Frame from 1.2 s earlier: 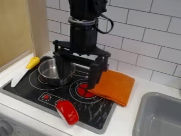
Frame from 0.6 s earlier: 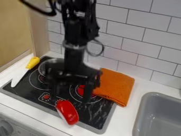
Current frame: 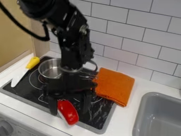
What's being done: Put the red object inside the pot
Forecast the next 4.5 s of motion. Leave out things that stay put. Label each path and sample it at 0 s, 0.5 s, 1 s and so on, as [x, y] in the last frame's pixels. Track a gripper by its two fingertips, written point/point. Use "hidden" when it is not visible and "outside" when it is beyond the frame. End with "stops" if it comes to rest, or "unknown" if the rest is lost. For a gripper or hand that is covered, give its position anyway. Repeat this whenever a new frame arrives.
red and white toy sushi: [67, 113] [67, 113] [65, 114] [61, 92] [59, 67] [58, 66] [57, 67] [57, 69] [57, 71] [57, 71]
black gripper: [54, 115]/[85, 113] [54, 124]/[84, 119] [57, 127]/[76, 123] [52, 101]/[71, 100] [49, 76]/[67, 76] [49, 73]/[66, 74] [49, 74]/[64, 75] [44, 63]/[65, 64] [32, 57]/[58, 59] [51, 60]/[79, 68]

